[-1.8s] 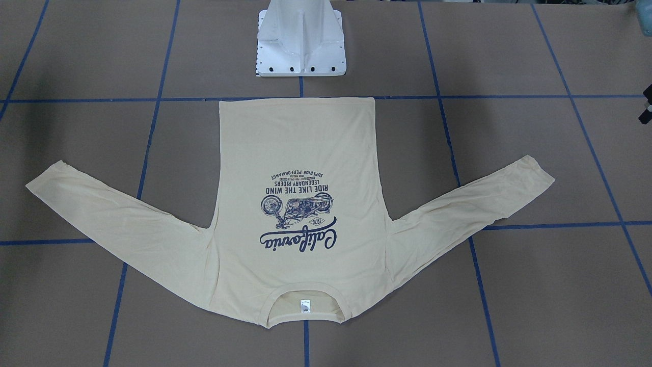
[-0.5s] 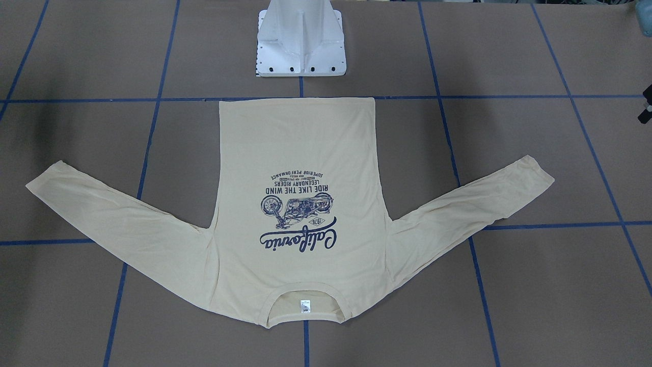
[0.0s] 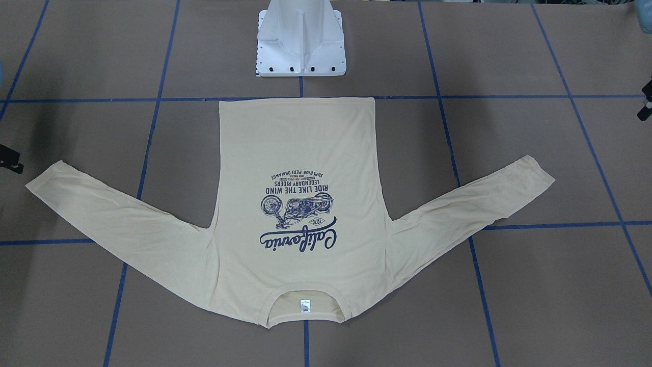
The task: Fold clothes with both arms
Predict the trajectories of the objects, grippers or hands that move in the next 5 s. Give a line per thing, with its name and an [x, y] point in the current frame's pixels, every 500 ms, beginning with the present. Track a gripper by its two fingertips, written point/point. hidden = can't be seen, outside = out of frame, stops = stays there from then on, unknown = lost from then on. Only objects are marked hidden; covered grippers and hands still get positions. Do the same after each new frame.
cream long-sleeve printed shirt: [295, 214] [295, 214] [295, 214] [295, 214] [296, 214] [297, 214] [297, 214] [306, 215] [315, 216] [319, 216] [320, 215]
robot's right gripper: [22, 170]/outside [34, 185]/outside [42, 187]/[9, 184] [47, 186]/[18, 182] [45, 185]/[27, 183] [42, 184]/[42, 184] [66, 192]/[66, 192] [144, 228]/[143, 228] [253, 252]/[253, 252] [350, 224]/[349, 224] [373, 220]/[373, 220]

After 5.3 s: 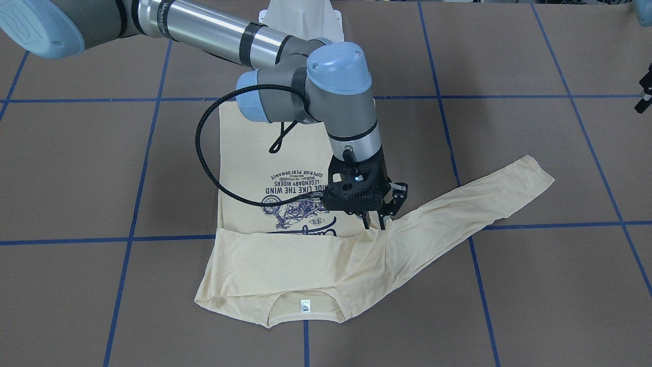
robot's left gripper: outside/[639, 112] outside/[635, 115] [625, 142]/[590, 128] [589, 172]/[557, 162] [567, 183]/[544, 176] [554, 184]/[540, 180] [553, 183]/[540, 179] [555, 182]/[541, 178] [555, 181]/[542, 178] [548, 179]/[547, 179] [517, 169]/[517, 169]
robot's right gripper: [382, 226]/[369, 226] [424, 225]/[379, 222] [373, 209]/[331, 201] [315, 193]/[278, 187] [312, 190]/[276, 186] [313, 191]/[277, 187] [317, 190]/[281, 186] [320, 188]/[284, 185] [321, 187]/[285, 184] [321, 187]/[285, 184] [295, 182]/[260, 179]

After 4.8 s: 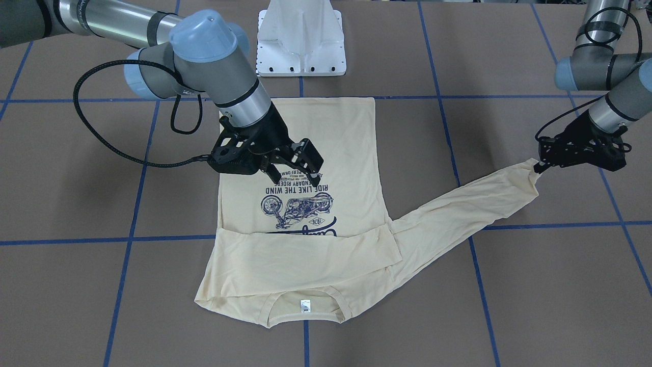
cream long-sleeve printed shirt: [320, 214] [314, 215] [308, 215] [306, 215] stops
robot's left gripper: [536, 172]/[536, 172] [457, 172]/[456, 172] [333, 174]/[333, 173] [264, 184]/[264, 184] [244, 202]/[244, 202] [227, 208]/[224, 208] [240, 201]/[206, 196] [313, 167]/[277, 157] [341, 164]/[307, 152] stops
robot's right gripper: [316, 184]/[280, 181] [251, 180]/[219, 176] [183, 186]/[151, 182] [164, 191]/[130, 186] [152, 193]/[119, 188] [97, 191]/[64, 187] [115, 184]/[84, 179] [213, 152]/[191, 143] [250, 114]/[232, 105] [243, 107]/[225, 97] [233, 106]/[215, 96]

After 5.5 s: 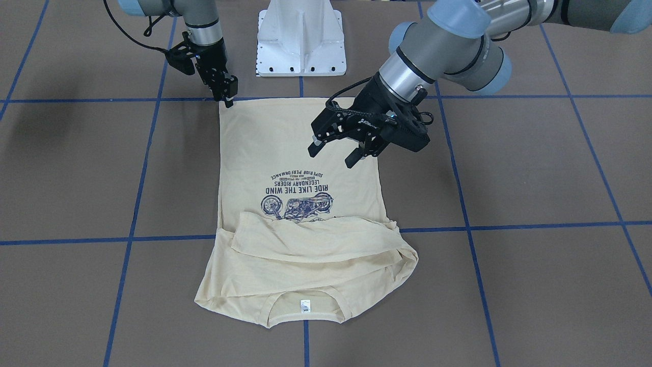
robot's left gripper: [345, 166]/[311, 155] [350, 167]/[316, 156] [379, 148]/[349, 145] [376, 119]/[350, 120] [372, 108]/[352, 111] [373, 102]/[357, 106] [373, 98]/[358, 101] [370, 99]/[362, 101] [372, 99]/[365, 101] [369, 98]/[369, 98] [368, 89]/[368, 89]
robot's right gripper: [230, 107]/[219, 100] [224, 103]/[224, 103] [219, 100]/[219, 100] stops

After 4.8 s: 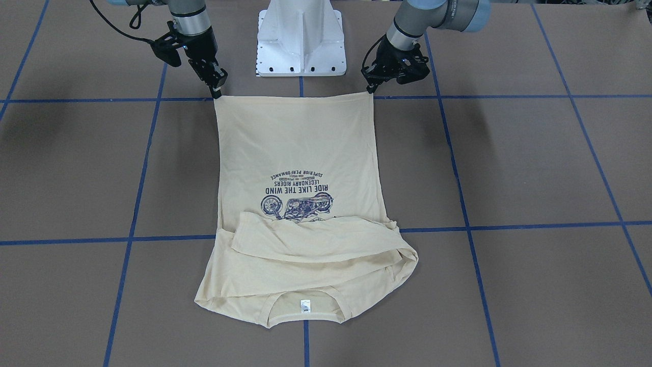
cream long-sleeve printed shirt: [302, 214] [300, 199] [299, 185] [298, 175] [297, 170] [298, 186] [300, 200] [300, 206] [301, 211] [302, 215] [302, 216]
robot's left gripper: [369, 93]/[369, 93] [366, 80]/[366, 80] [363, 55]/[362, 55] [361, 45]/[361, 45] [358, 43]/[358, 43] [363, 80]/[363, 80] [388, 117]/[388, 117] [398, 172]/[398, 172] [401, 220]/[401, 220] [404, 240]/[404, 240] [405, 244]/[404, 245]
robot's right gripper: [218, 97]/[218, 97] [218, 89]/[217, 89] [211, 66]/[211, 66] [208, 50]/[208, 50] [202, 55]/[202, 55] [207, 100]/[207, 100] [188, 153]/[188, 153] [194, 219]/[194, 219] [208, 258]/[208, 257] [213, 268]/[213, 268] [214, 270]/[213, 269]

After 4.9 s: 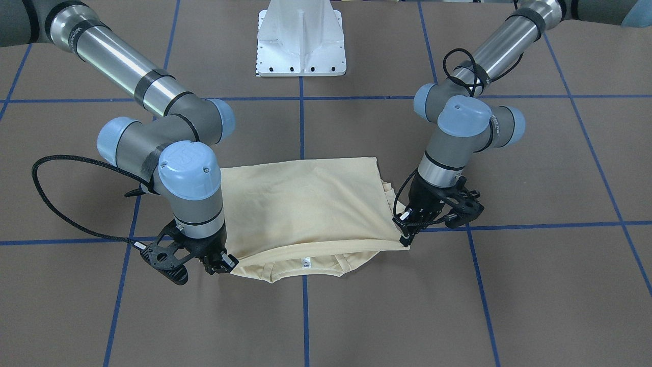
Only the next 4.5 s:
robot's left gripper: [405, 244]/[404, 244] [409, 243]/[401, 246] [412, 235]/[390, 243] [413, 220]/[384, 228] [413, 215]/[384, 221] [412, 210]/[383, 215] stops
robot's right gripper: [214, 270]/[213, 269] [230, 278]/[207, 263] [233, 273]/[200, 252] [211, 209]/[185, 189] [215, 181]/[196, 162] [222, 180]/[206, 161] [229, 177]/[213, 159] [226, 182]/[211, 164] [225, 183]/[211, 166] [225, 179]/[220, 173]

